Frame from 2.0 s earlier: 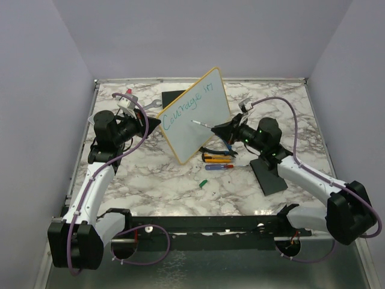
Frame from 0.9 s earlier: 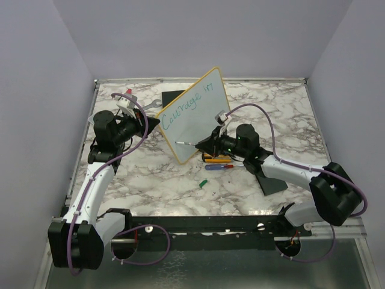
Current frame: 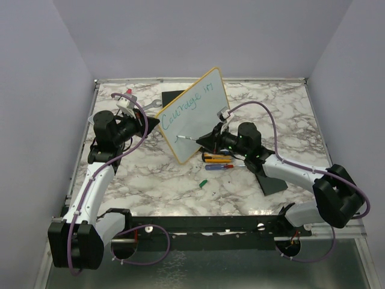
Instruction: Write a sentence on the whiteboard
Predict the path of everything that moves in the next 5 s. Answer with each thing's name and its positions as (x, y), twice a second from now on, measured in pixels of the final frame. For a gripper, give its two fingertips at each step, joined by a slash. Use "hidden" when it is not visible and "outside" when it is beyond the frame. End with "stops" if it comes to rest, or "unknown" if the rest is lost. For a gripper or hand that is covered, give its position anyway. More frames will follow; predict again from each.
white marker pen: (191, 138) (189, 141) (190, 144) (193, 144) (196, 140) (197, 137) (195, 135) (194, 137) (195, 140) (196, 136) (199, 132)
robot's right gripper: (197, 139)/(198, 139) (196, 142)/(196, 141) (196, 144)/(197, 144) (200, 144)/(200, 143) (203, 141)/(203, 141) (204, 138)/(205, 137) (200, 136)/(201, 136) (199, 137)/(200, 136) (202, 142)/(202, 142) (202, 136)/(203, 136) (204, 133)/(205, 133)

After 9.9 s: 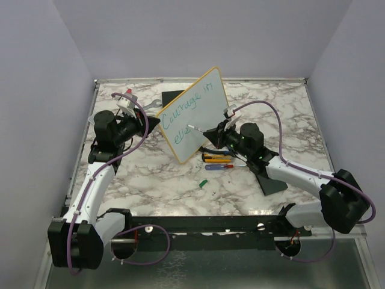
white marker pen: (200, 130) (200, 131) (202, 132) (203, 133) (202, 130) (202, 127) (206, 127) (206, 128) (205, 129) (207, 132) (209, 127)

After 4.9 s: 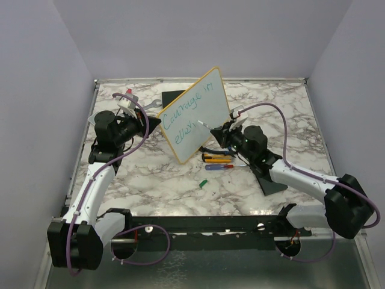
white marker pen: (209, 128) (208, 126) (208, 130) (207, 137) (208, 141) (214, 133) (215, 123) (215, 118) (214, 118) (214, 120) (215, 121)
robot's right gripper: (212, 129)/(213, 129) (211, 128)/(212, 128) (211, 132)/(212, 131) (210, 141)/(211, 140) (211, 144)/(211, 144) (221, 134)/(222, 134) (220, 124)/(221, 124) (219, 119)/(220, 119) (218, 120)/(219, 119) (218, 123)/(219, 122) (220, 122)/(220, 122)

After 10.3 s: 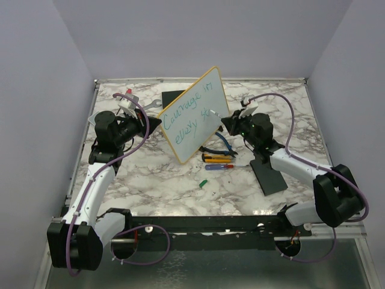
white marker pen: (220, 116) (221, 115) (221, 114) (219, 114) (220, 117) (222, 116) (223, 111) (222, 109) (222, 116) (224, 123) (224, 110)
robot's right gripper: (223, 118)/(224, 118) (224, 117)/(225, 117) (224, 116)/(225, 116) (222, 118)/(223, 117) (223, 120)/(224, 120) (225, 119)/(226, 119) (227, 114)/(227, 114) (225, 111)/(226, 111) (226, 119)/(227, 119) (227, 126)/(228, 126) (227, 112)/(228, 112)

